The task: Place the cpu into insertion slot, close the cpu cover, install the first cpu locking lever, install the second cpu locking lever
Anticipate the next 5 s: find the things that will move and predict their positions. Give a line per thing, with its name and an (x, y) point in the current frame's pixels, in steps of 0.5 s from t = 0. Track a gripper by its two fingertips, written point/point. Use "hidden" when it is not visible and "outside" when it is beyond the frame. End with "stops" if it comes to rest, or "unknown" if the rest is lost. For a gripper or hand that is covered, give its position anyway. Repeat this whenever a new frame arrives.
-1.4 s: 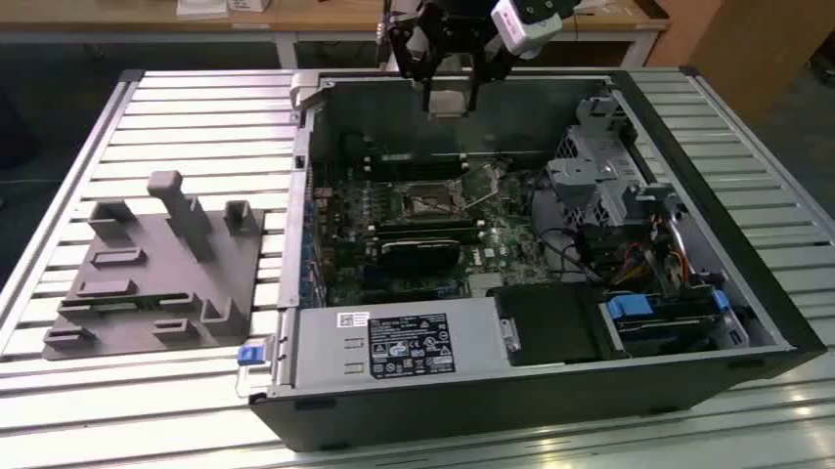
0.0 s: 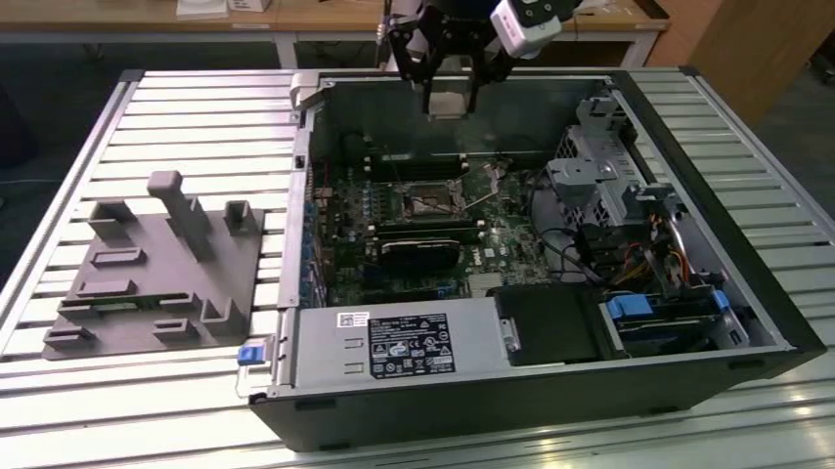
silver square CPU: (447, 104) (447, 105) (447, 106) (447, 108) (446, 109) (446, 112) (446, 114) (446, 117) (446, 119) stops
gripper: (465, 119)/(428, 119) (465, 119)/(428, 119) (464, 121)/(428, 121) (464, 122)/(428, 122) (464, 123)/(428, 123) (464, 125)/(427, 125) (463, 127)/(427, 127) (463, 129)/(427, 130) (463, 131)/(427, 132) stops

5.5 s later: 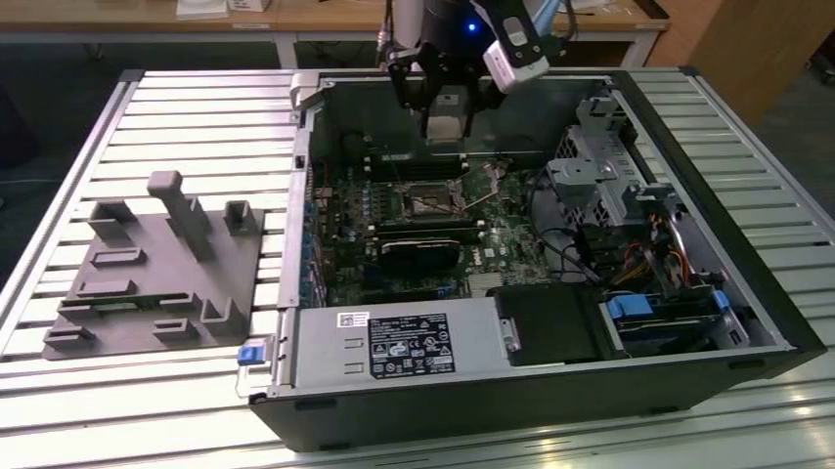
silver square CPU: (445, 128) (444, 131) (444, 134) (443, 138) (442, 141) (442, 145) (442, 148) (442, 152) (441, 157) (440, 163) (439, 167)
gripper: (461, 141)/(426, 141) (460, 145)/(425, 145) (460, 147)/(425, 148) (459, 150)/(425, 150) (459, 153)/(425, 153) (458, 155)/(424, 156) (458, 159)/(424, 159) (457, 163)/(424, 163) (456, 167)/(423, 167) (455, 172)/(423, 172) (454, 175)/(422, 176)

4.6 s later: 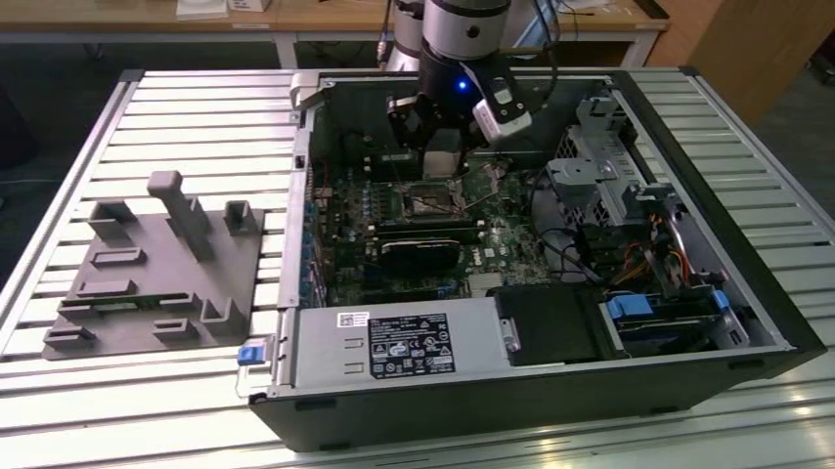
gripper: (455, 172)/(423, 173) (454, 176)/(421, 177) (453, 180)/(421, 181) (452, 185)/(420, 185) (452, 186)/(420, 187) stops

